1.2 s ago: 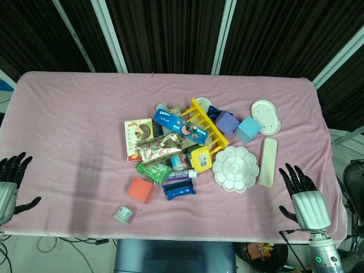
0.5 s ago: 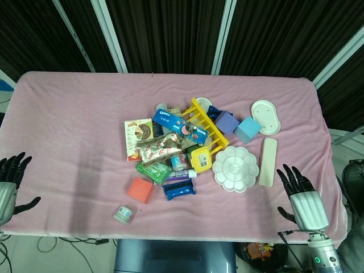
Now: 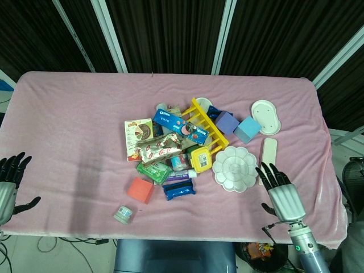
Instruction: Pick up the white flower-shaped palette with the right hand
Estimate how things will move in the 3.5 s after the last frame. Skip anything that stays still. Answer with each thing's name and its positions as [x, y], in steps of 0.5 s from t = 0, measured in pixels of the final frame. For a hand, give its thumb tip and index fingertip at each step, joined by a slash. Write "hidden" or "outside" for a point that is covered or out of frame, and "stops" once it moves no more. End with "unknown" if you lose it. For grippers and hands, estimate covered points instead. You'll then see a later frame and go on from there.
white flower-shaped palette: [235, 169] [235, 169] [235, 169] [235, 169] [228, 164] [223, 164] [224, 167] [225, 168]
yellow plastic rack: [204, 126] [204, 126] [204, 126] [204, 126] [201, 122] [198, 118] stops
right robot hand: [262, 204]/[256, 167] [250, 192]/[242, 159] [255, 188]/[248, 155] [252, 186]/[245, 154] [239, 182]/[234, 157] [230, 177]/[227, 164] [232, 173]/[230, 168] [236, 172]/[235, 167]

